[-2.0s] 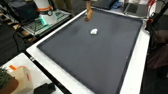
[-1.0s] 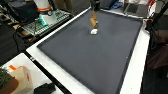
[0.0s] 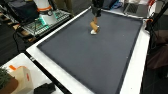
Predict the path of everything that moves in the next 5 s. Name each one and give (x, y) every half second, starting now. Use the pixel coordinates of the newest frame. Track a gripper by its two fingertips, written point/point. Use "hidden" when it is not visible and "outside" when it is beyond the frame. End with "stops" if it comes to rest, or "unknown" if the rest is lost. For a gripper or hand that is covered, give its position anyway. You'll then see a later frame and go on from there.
wooden roller: (95, 24) (96, 26) (94, 26) (93, 28) (92, 27) (91, 25) (92, 24) (92, 26) (93, 26) (96, 26) (101, 25)
gripper: (98, 13)/(95, 11) (99, 15)/(96, 13) (98, 15)/(95, 13) (97, 16)/(94, 15) (91, 22)/(89, 19) (95, 14)/(92, 12) (95, 13)/(93, 11) (96, 16)/(94, 14) (97, 16)/(95, 14) (100, 15)/(98, 13) (104, 17)/(101, 14)

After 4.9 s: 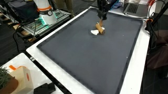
wooden roller: (100, 27) (104, 22) (96, 23) (94, 26) (93, 28) (92, 29) (90, 30) (91, 26) (91, 23) (93, 28) (93, 28)
gripper: (103, 17)/(101, 15) (107, 11)/(104, 9) (98, 11)/(95, 9) (98, 15)/(95, 13) (98, 18)/(95, 15) (96, 19)/(94, 16) (95, 20)/(93, 18) (95, 15)/(93, 13) (95, 9)/(93, 7) (97, 18)/(95, 15) (98, 17)/(95, 15)

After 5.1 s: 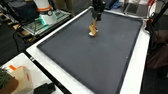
wooden roller: (93, 28) (95, 28) (97, 27) (99, 27) (101, 23) (95, 16) (88, 8) (91, 6) (92, 7) (86, 10) (88, 10)
gripper: (98, 17)/(95, 15) (99, 17)/(96, 15) (101, 16)/(98, 14) (102, 17)/(99, 14) (103, 12)/(102, 10) outside outside outside outside outside outside

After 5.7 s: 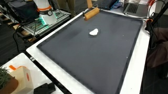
wooden roller: (91, 11) (94, 10) (95, 11) (93, 13) (93, 14) (95, 14) (96, 14) (96, 16) (95, 17) stops
gripper: outside outside outside outside outside outside outside outside (86, 2)/outside (88, 3)/(92, 1) (92, 2)/outside

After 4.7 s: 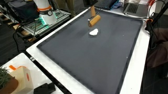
wooden roller: (94, 18) (96, 17) (98, 16) (99, 15) (99, 15) (100, 11) (100, 11) (101, 10) (104, 11) (104, 15) (104, 18)
gripper: (89, 3)/(93, 1) (93, 1)/outside outside (94, 1)/outside (95, 1)/outside outside outside outside outside outside (108, 2)/(111, 0)

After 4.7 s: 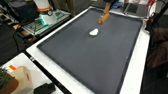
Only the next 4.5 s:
wooden roller: (105, 16) (104, 20) (104, 21) (105, 24) (106, 25) (105, 26) (103, 26) (103, 27) (105, 26) (107, 20)
gripper: outside (110, 5)/(112, 3) (112, 8)/(114, 6) (112, 11)/(115, 9) (117, 13)/(119, 11) (115, 15)/(117, 13) (112, 15)/(114, 13) (112, 18)/(114, 15) (114, 16)/(115, 14) (116, 6)/(119, 4)

